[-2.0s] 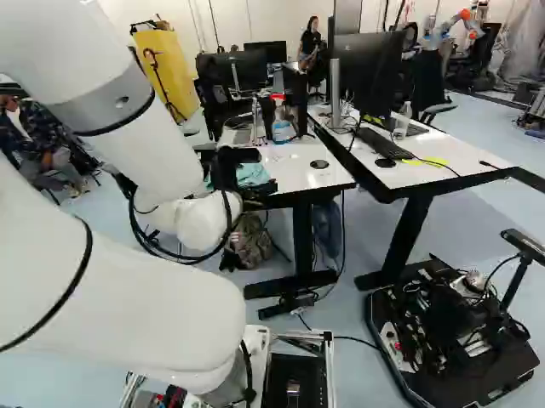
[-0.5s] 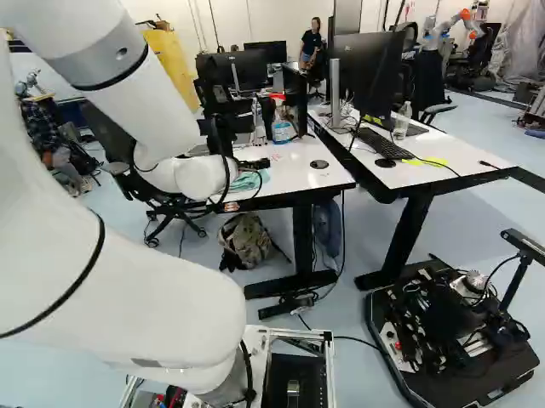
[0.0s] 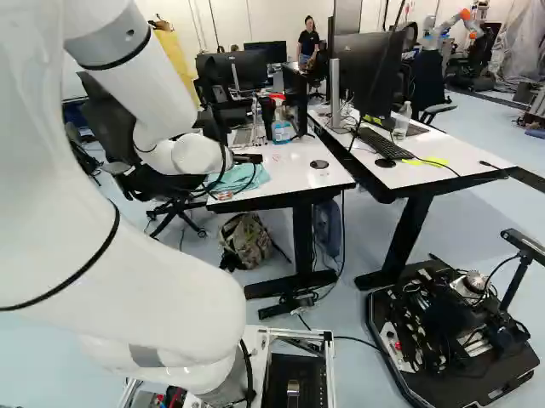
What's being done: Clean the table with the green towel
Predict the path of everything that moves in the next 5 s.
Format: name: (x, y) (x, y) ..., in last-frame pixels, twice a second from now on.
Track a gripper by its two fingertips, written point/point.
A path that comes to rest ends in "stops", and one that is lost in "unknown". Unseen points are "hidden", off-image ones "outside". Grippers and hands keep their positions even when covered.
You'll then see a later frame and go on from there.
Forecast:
robot's right gripper: (224, 169)/(259, 166) (218, 171)/(252, 168) (214, 170)/(248, 167) (212, 167)/(245, 163) (211, 166)/(243, 162) (211, 168)/(244, 163) (213, 175)/(245, 171) (215, 180)/(246, 176) stops

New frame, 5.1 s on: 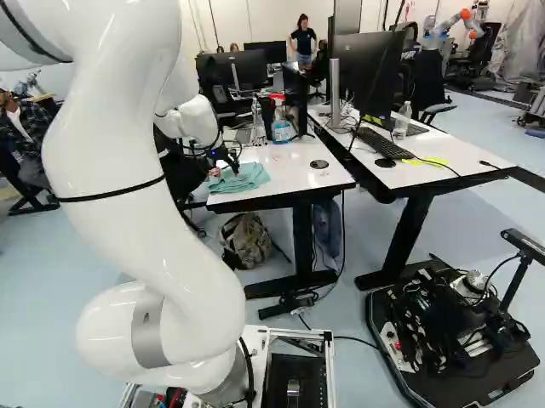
green towel: (239, 177) (239, 176) (239, 176) (241, 172) (245, 166) (251, 160) (262, 156) (271, 153) (279, 149) (280, 151) (279, 154)
robot's right gripper: (221, 181)/(242, 178) (231, 181)/(232, 181) (230, 176)/(231, 176) (233, 169)/(234, 169) (239, 159)/(241, 159) (249, 149)/(251, 149) (261, 146)/(263, 146) (273, 142)/(274, 142) (280, 140)/(281, 140) (279, 139)/(280, 139) (280, 146)/(281, 146)

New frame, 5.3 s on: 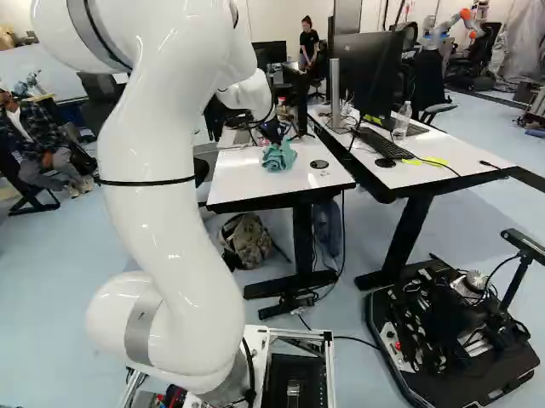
robot's right gripper: (280, 150)/(281, 150) (281, 158)/(282, 158) (281, 160)/(282, 160) (280, 167)/(281, 167) (280, 168)/(281, 168) (278, 165)/(279, 165) (277, 161)/(278, 161) (276, 158)/(277, 158) (277, 161)/(278, 161) (277, 166)/(278, 166) (277, 168)/(278, 168)

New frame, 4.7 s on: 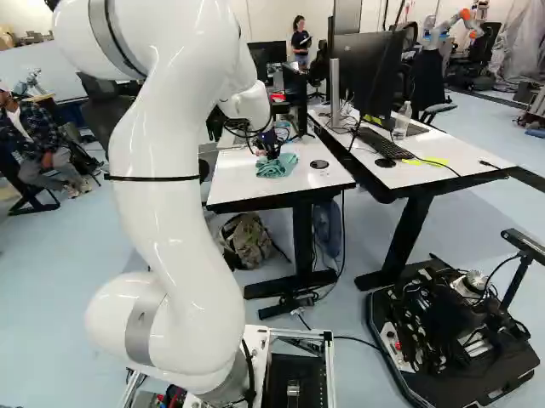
green towel: (277, 166) (277, 165) (277, 161) (278, 156) (282, 155) (279, 158) (274, 162) (270, 165) (265, 169) stops
robot's right gripper: (277, 168)/(278, 168) (276, 166)/(277, 166) (275, 161)/(276, 161) (277, 157)/(277, 157) (283, 156)/(284, 156) (279, 161)/(280, 161) (272, 166)/(273, 166) (266, 170)/(267, 170) (263, 172)/(264, 172) (261, 167)/(262, 167) (261, 165)/(262, 165)

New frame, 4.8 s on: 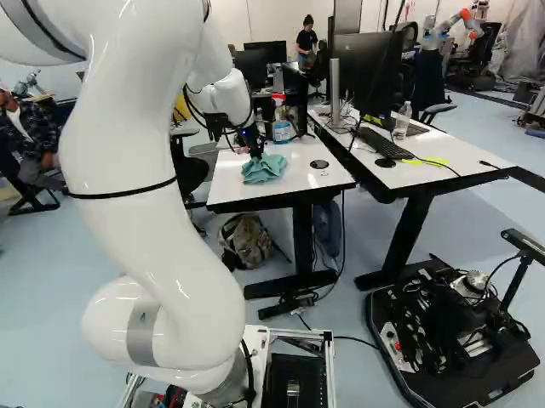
green towel: (264, 168) (264, 168) (265, 167) (266, 165) (268, 163) (272, 159) stops
robot's right gripper: (261, 165)/(262, 165) (261, 165)/(262, 165) (261, 165)/(262, 165) (264, 162)/(265, 162) (268, 157)/(269, 157) (272, 152)/(273, 152) (274, 153)/(275, 153) (275, 159)/(275, 159) stops

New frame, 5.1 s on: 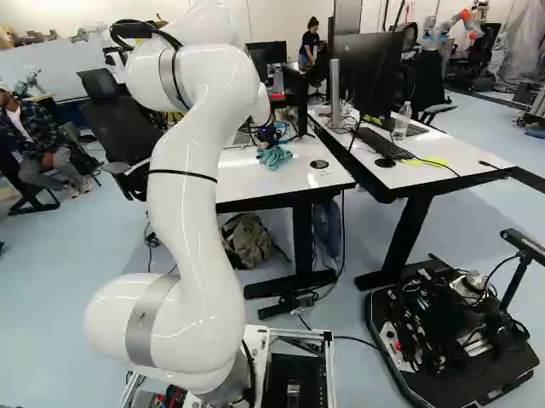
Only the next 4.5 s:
green towel: (274, 156) (273, 158) (272, 163) (272, 164) (277, 160) (274, 158) (269, 161) (267, 166) stops
robot's right gripper: (275, 158)/(276, 158) (274, 160)/(275, 160) (272, 165)/(273, 165) (273, 166)/(274, 166) (279, 162)/(280, 162) (273, 159)/(274, 159) (268, 163)/(269, 163) (267, 168)/(268, 168) (266, 171)/(267, 171) (266, 166)/(267, 166)

